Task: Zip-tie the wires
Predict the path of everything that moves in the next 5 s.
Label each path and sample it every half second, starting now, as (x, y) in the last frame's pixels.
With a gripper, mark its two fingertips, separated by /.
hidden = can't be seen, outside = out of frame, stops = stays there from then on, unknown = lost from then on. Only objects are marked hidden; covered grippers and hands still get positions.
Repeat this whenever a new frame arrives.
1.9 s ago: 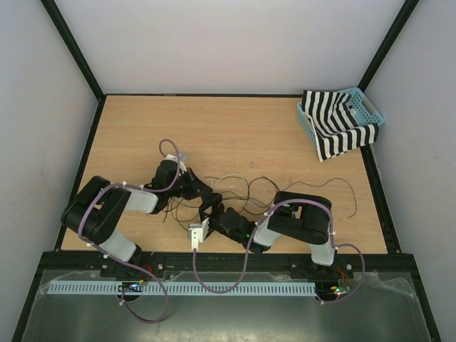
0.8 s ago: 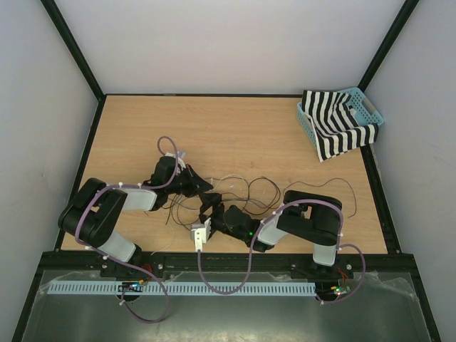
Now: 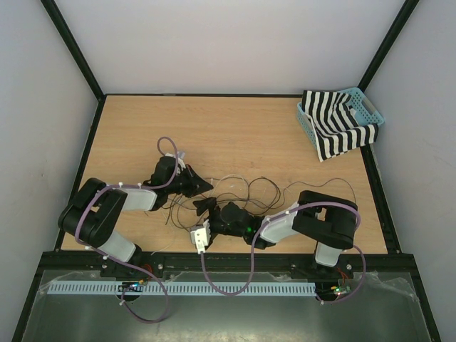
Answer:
white zip tie: (212, 189) (211, 188) (211, 187) (210, 182) (209, 177) (206, 174) (208, 186) (208, 195) (207, 197) (205, 200) (202, 199)
robot's left gripper: (212, 187)/(212, 186) (212, 187)/(212, 186) (212, 186)/(212, 186) (212, 182)/(212, 181) (210, 177)/(210, 176) (207, 171)/(208, 170) (209, 186)/(209, 186) (209, 187)/(209, 187) (209, 188)/(209, 188) (209, 189)/(209, 188) (203, 183)/(204, 182)
robot's right gripper: (196, 225)/(193, 203) (194, 225)/(190, 204) (193, 218)/(190, 197) (193, 213)/(191, 193) (193, 207)/(192, 187) (191, 201)/(192, 181) (210, 191)/(216, 172) (207, 199)/(215, 177) (218, 215)/(221, 192) (210, 215)/(220, 191) (222, 242)/(231, 222)

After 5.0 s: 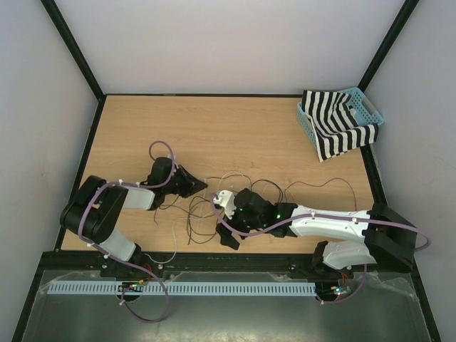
white zip tie: (203, 202) (190, 171) (170, 145) (157, 154) (149, 160) (148, 161) (162, 157) (195, 145) (214, 143) (213, 158) (210, 168)
robot's left gripper: (206, 185)/(206, 185) (190, 152)/(191, 152) (166, 117)/(167, 116) (149, 126)/(149, 125) (146, 135)/(146, 135) (145, 135)/(145, 135) (153, 133)/(153, 133) (199, 122)/(199, 122) (220, 119)/(220, 119) (217, 137)/(217, 137) (212, 153)/(212, 153)
robot's right gripper: (221, 243)/(230, 223) (222, 238)/(234, 219) (219, 246)/(229, 227) (199, 255)/(206, 234) (170, 239)/(180, 219) (174, 224)/(185, 205) (202, 193)/(218, 176) (248, 178)/(268, 168) (251, 182)/(270, 171) (251, 182)/(271, 170) (250, 186)/(268, 172)

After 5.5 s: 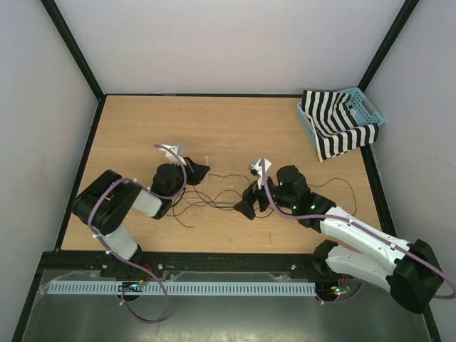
robot's left gripper: (208, 167)/(209, 167) (206, 172)/(207, 172) (205, 176)/(206, 176) (206, 180)/(206, 180) (206, 180)/(207, 180) (207, 182)/(208, 182) (208, 181)/(208, 181) (209, 183)/(209, 183) (209, 184)/(210, 184) stops
robot's right gripper: (234, 207)/(247, 189) (223, 212)/(231, 188) (216, 221)/(219, 196) (211, 216)/(214, 193) (211, 205)/(216, 183) (212, 206)/(217, 184) (213, 209)/(215, 188) (213, 206)/(213, 186) (210, 206)/(210, 186) (210, 205)/(209, 185) (207, 206)/(206, 188)

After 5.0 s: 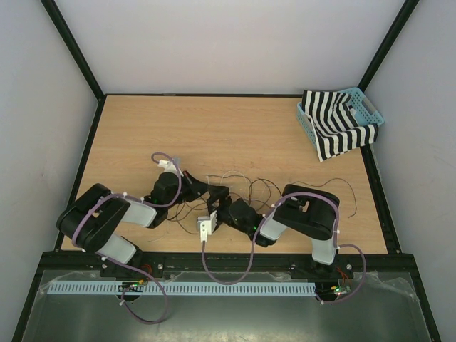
robot's left gripper: (210, 186)/(211, 186) (211, 187)/(211, 187) (211, 188)/(212, 187) (211, 189)/(212, 188) (211, 190)/(211, 189) (211, 190)/(211, 190) (206, 180)/(207, 179) stops
robot's right gripper: (207, 206)/(207, 187) (205, 209)/(204, 191) (203, 212)/(202, 194) (205, 212)/(206, 194) (209, 213)/(209, 195) (207, 205)/(209, 184) (206, 195)/(209, 174) (201, 185)/(206, 164) (211, 196)/(213, 176) (207, 201)/(208, 181) (201, 201)/(201, 183)

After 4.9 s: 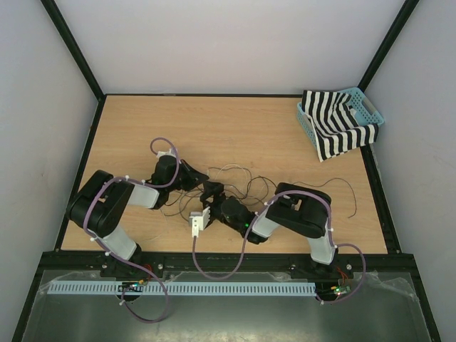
white zip tie: (208, 177) (208, 177) (209, 178) (209, 178) (208, 182) (206, 184) (202, 185) (197, 185) stops
robot's left gripper: (207, 177)/(207, 177) (208, 177)/(208, 177) (208, 179)/(209, 178) (208, 179)/(209, 179) (207, 179)/(207, 179) (205, 179)/(205, 178) (201, 174)/(201, 173) (196, 172)/(196, 172) (193, 169)/(193, 169) stops
robot's right gripper: (203, 201)/(203, 183) (200, 202)/(199, 185) (199, 200)/(197, 184) (196, 203)/(200, 184) (206, 195)/(217, 174) (211, 222)/(221, 201) (207, 231)/(220, 215) (199, 188)/(215, 175) (192, 184)/(204, 175) (193, 186)/(198, 182) (193, 184)/(193, 184)

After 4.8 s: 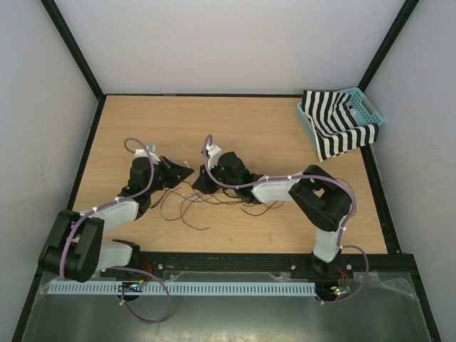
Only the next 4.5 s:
robot's right gripper: (193, 185)/(195, 184) (193, 185)/(193, 185) (195, 188)/(195, 188) (195, 189)/(195, 189) (196, 187)/(196, 187) (198, 186)/(198, 186) (198, 186)/(198, 186) (200, 186)/(200, 186) (198, 188)/(205, 182) (219, 187)/(229, 179)

